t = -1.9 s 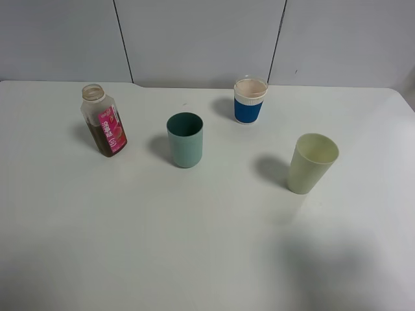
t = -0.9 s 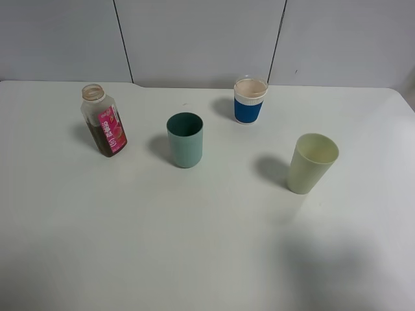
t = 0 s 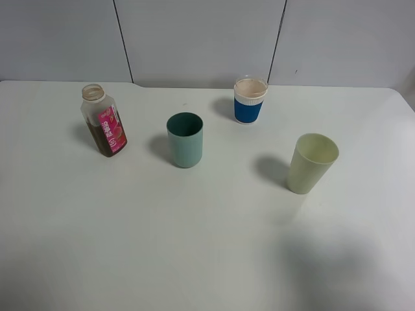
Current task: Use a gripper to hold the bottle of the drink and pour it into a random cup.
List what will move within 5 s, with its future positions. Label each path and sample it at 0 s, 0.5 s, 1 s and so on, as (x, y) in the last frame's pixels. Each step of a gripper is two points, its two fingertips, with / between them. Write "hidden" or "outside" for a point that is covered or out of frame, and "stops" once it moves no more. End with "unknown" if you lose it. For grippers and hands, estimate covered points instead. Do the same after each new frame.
gripper: outside (28, 143)/(24, 133) (52, 146)/(36, 132) (76, 150)/(48, 130) (95, 158)/(58, 134) (98, 159)/(62, 134) (111, 153)/(77, 128) (125, 146)/(90, 123) (133, 139)/(98, 118) (133, 134)/(101, 116) (125, 129)/(105, 117)

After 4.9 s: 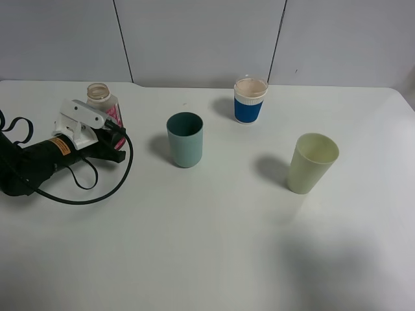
clear drink bottle with pink label: (107, 120) (106, 112) (103, 100) (99, 98) (121, 96) (133, 99) (138, 107) (141, 103) (141, 104) (141, 109) (140, 114)
gripper: (124, 131)/(105, 119) (125, 124)/(105, 112) (122, 115)/(102, 102) (116, 117)/(101, 100) (132, 118)/(119, 99) (142, 120)/(131, 101) (144, 126)/(136, 106) (146, 120)/(139, 101) (147, 120)/(140, 100) (146, 125)/(141, 103) (145, 129)/(141, 107)

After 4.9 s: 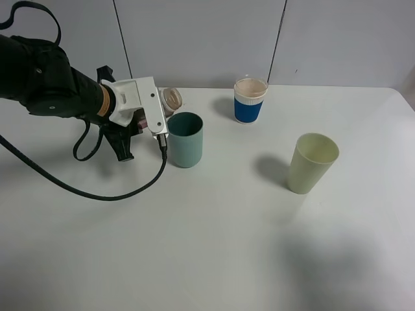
clear drink bottle with pink label: (141, 114) (139, 114) (137, 111) (136, 106) (136, 107) (138, 100) (139, 97) stops
gripper: (146, 129)/(141, 107) (143, 128)/(140, 106) (141, 124)/(138, 102) (139, 119)/(137, 97) (138, 119)/(138, 97) (140, 112)/(140, 90) (140, 109)/(141, 87) stops

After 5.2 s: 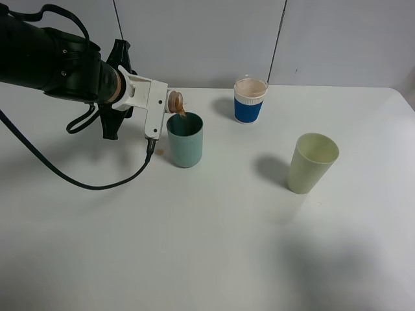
clear drink bottle with pink label: (139, 95) (138, 94) (138, 93) (137, 92) (137, 91) (138, 90) (139, 89) (142, 89) (143, 88) (143, 86) (144, 85)
gripper: (139, 108)/(142, 85) (138, 106)/(142, 83) (137, 105)/(142, 83) (136, 104)/(142, 81) (136, 103)/(142, 81) (136, 102)/(143, 80) (137, 102)/(144, 80) (139, 101)/(148, 79) (139, 100)/(150, 78) (139, 98)/(151, 77) (140, 96)/(152, 76)

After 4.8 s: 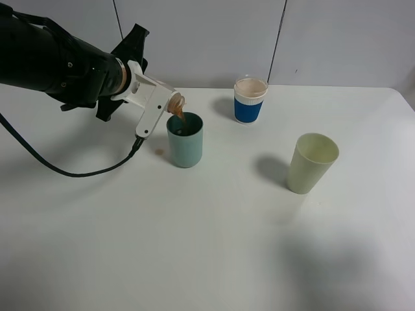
clear drink bottle with pink label: (144, 85) (145, 84) (146, 84) (148, 85) (152, 86) (153, 83) (155, 82) (153, 83) (146, 76) (126, 57) (115, 74)
gripper: (139, 97)/(151, 76) (140, 96)/(152, 75) (141, 95)/(154, 75) (143, 96)/(156, 76) (147, 97)/(160, 77) (150, 96)/(160, 74) (156, 95)/(158, 72) (158, 99)/(152, 77) (154, 96)/(143, 75) (140, 78)/(124, 60) (131, 91)/(113, 76)

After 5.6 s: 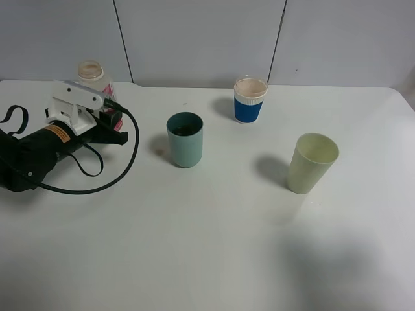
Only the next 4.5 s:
clear drink bottle with pink label: (104, 100) (106, 118) (111, 108) (112, 109) stops
gripper: (121, 114)/(102, 102) (123, 128)/(104, 116) (128, 118)/(108, 106) (129, 119)/(109, 107) (131, 120)/(111, 108) (131, 120)/(111, 108) (133, 116)/(107, 103) (134, 105)/(103, 93) (134, 94)/(98, 82) (124, 70)/(82, 69)

